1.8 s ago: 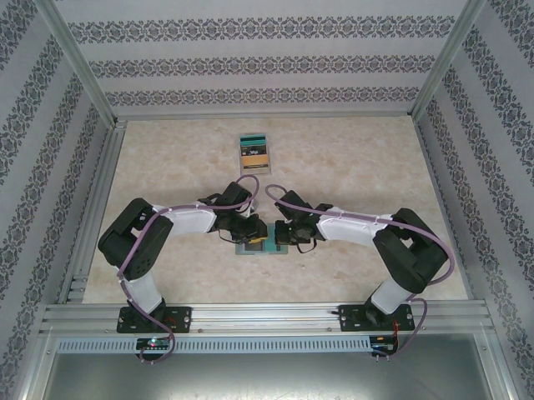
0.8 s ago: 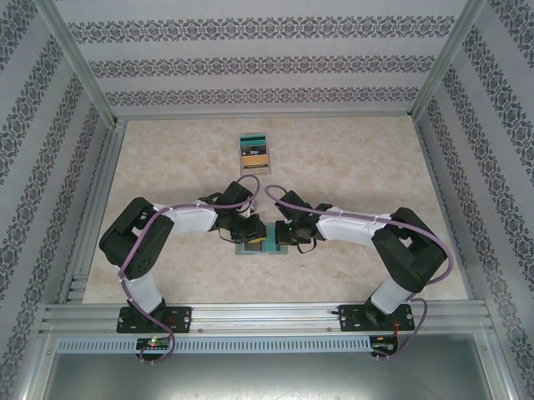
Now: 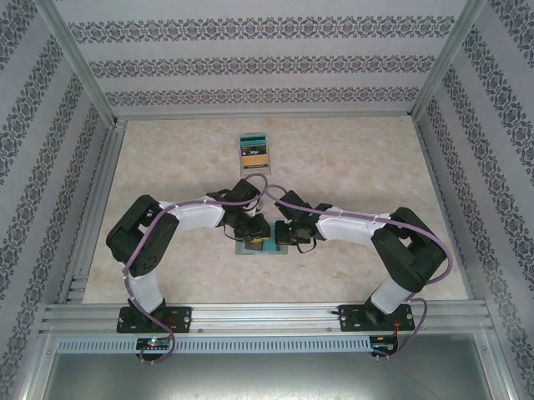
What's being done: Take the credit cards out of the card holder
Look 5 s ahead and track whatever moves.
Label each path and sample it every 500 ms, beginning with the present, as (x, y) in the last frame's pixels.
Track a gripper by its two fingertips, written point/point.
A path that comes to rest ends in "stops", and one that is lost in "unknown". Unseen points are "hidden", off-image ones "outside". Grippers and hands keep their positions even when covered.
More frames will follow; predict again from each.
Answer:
robot's left gripper: (264, 239)/(268, 238) (264, 239)/(268, 239) (265, 239)/(267, 238) (260, 238)/(261, 238) (256, 238)/(258, 238) (250, 238)/(258, 236) (251, 241)/(257, 239) (253, 240)/(258, 238) (252, 240)/(257, 238) (241, 242)/(245, 241) (241, 242)/(245, 241)

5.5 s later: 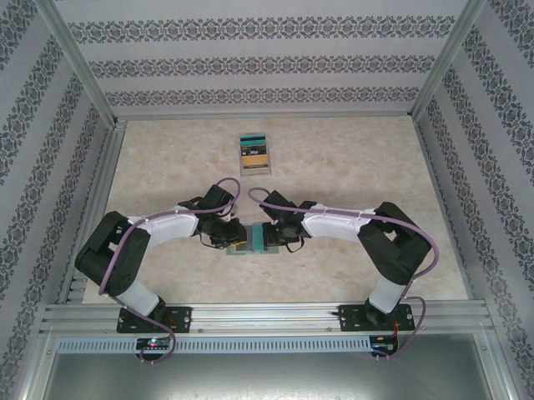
teal credit card: (261, 238) (260, 237) (259, 237) (257, 237) (254, 237) (244, 236) (233, 230) (233, 203) (242, 167) (253, 142) hidden
robot's left gripper: (241, 243)/(245, 241) (241, 238)/(246, 237) (247, 237)/(251, 235) (249, 239)/(252, 238) (249, 238)/(249, 238) (236, 237)/(236, 237) (227, 233)/(227, 232) (226, 198)/(226, 198) (236, 165)/(236, 165) (244, 144)/(244, 144) (248, 138)/(248, 139)
robot's right gripper: (270, 241)/(271, 240) (269, 240)/(269, 240) (268, 240)/(269, 240) (268, 240)/(269, 240) (268, 240)/(269, 240) (268, 240)/(269, 240) (269, 227)/(275, 227) (271, 201)/(296, 202) (289, 196)/(316, 200) (296, 195)/(323, 200) (295, 192)/(322, 197)

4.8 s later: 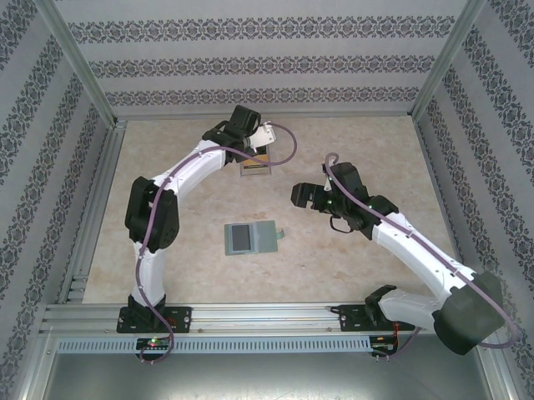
robot's left gripper: (246, 141)/(246, 142) (251, 135)/(251, 136) (252, 140)/(252, 140) (252, 144)/(252, 144) (251, 139)/(252, 143) (249, 134)/(251, 140) (250, 134)/(253, 144) (248, 133)/(252, 144) (245, 128)/(249, 138) (242, 125)/(248, 136) (234, 114)/(247, 126)
robot's right gripper: (297, 193)/(324, 198) (296, 192)/(323, 197) (295, 192)/(322, 197) (295, 192)/(321, 198) (294, 193)/(320, 198) (293, 193)/(320, 199) (293, 193)/(319, 199) (293, 193)/(319, 199) (292, 195)/(318, 200) (292, 195)/(318, 200) (286, 190)/(312, 195)

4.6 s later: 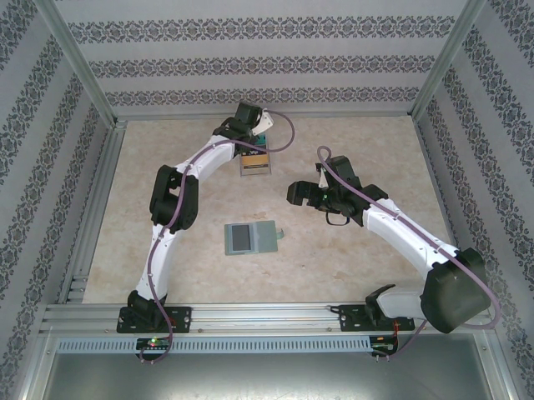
teal credit card: (253, 142) (253, 142) (253, 142) (253, 142) (253, 142) (251, 142) (247, 149) (235, 160) (219, 170) (212, 174) (212, 175)
clear stand with cards: (255, 154) (255, 154) (255, 154) (255, 154) (255, 154) (253, 156) (243, 163) (227, 173) (213, 186) (207, 191) (206, 191)
robot's left gripper: (241, 123)/(248, 134) (224, 108)/(243, 120) (188, 123)/(220, 127) (173, 148)/(207, 147) (168, 157)/(201, 156) (168, 160)/(201, 158) (166, 164)/(199, 162) (157, 174)/(191, 172) (151, 187)/(185, 184) (156, 194)/(187, 186) (169, 188)/(192, 174)
robot's right gripper: (292, 195)/(318, 200) (278, 180)/(303, 185) (257, 147)/(279, 153) (256, 134)/(274, 143) (252, 123)/(265, 134) (246, 130)/(258, 140) (240, 141)/(252, 151) (219, 157)/(232, 165) (200, 171)/(212, 178) (216, 169)/(230, 175) (246, 170)/(264, 173)

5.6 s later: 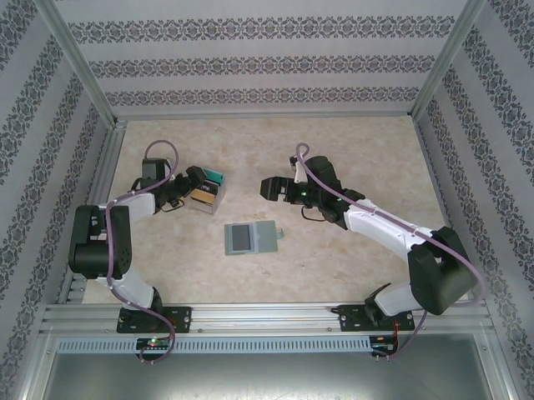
robot's left gripper: (187, 192)/(204, 177) (191, 203)/(206, 186) (185, 202)/(202, 185) (224, 232)/(238, 221) (235, 236)/(248, 227) (232, 237)/(245, 228) (236, 238)/(249, 229) (239, 236)/(253, 227) (231, 238)/(247, 229) (234, 239)/(249, 230) (245, 234)/(260, 226)
robot's right gripper: (262, 187)/(283, 189) (260, 191)/(282, 194) (256, 208)/(279, 208) (265, 233)/(272, 232) (276, 240)/(280, 239) stops

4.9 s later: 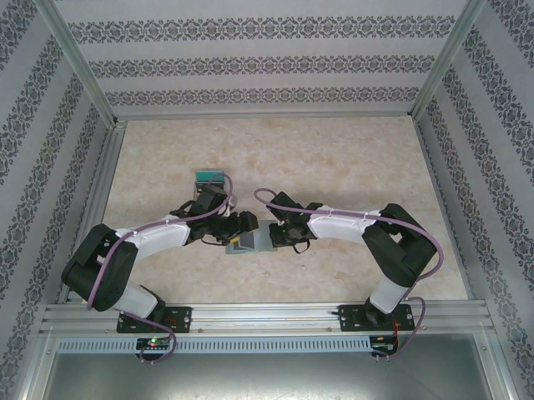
robot's left gripper: (244, 236)/(258, 228) (249, 233)/(264, 225) (235, 229)/(252, 222) (230, 228)/(248, 222) (233, 234)/(250, 227) (232, 236)/(249, 229) (238, 235)/(255, 228) (244, 235)/(260, 227) (255, 231)/(271, 224) (252, 227)/(264, 222) (246, 230)/(254, 227)

